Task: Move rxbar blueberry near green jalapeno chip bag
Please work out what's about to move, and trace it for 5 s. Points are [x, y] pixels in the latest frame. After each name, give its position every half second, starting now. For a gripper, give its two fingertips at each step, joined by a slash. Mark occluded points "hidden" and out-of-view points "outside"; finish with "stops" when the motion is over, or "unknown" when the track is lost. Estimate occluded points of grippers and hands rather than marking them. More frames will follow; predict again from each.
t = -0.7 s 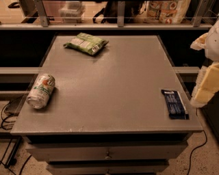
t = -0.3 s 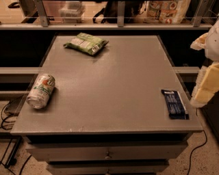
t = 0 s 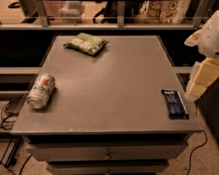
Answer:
dark blue rxbar blueberry bar: [175, 104] [175, 104] [175, 104] [175, 104] [175, 104] [175, 104] [175, 104] [176, 103] [174, 88] [169, 64] [164, 56]
robot gripper with yellow fingers: [189, 98]/[186, 43] [185, 98]/[180, 47] [183, 103]/[177, 55] [184, 110]/[176, 65] [184, 117]/[175, 75] [181, 120]/[173, 83] [180, 117]/[173, 88] [179, 112]/[175, 90] [178, 97]/[173, 77] [171, 74]/[169, 54] [166, 64]/[166, 46]

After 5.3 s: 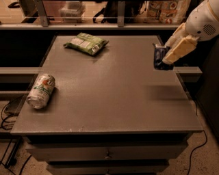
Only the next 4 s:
dark blue rxbar blueberry bar: [163, 57] [141, 59] [121, 57] [108, 55] [107, 56] [105, 56] [101, 54] [101, 52] [103, 55]
robot gripper with yellow fingers: [165, 62]/[166, 47] [146, 55]/[146, 49] [126, 53]/[127, 47] [112, 51]/[113, 46] [111, 52]/[112, 47] [108, 52]/[110, 48] [104, 50]/[106, 46] [104, 47]/[105, 44] [100, 45]/[104, 40]

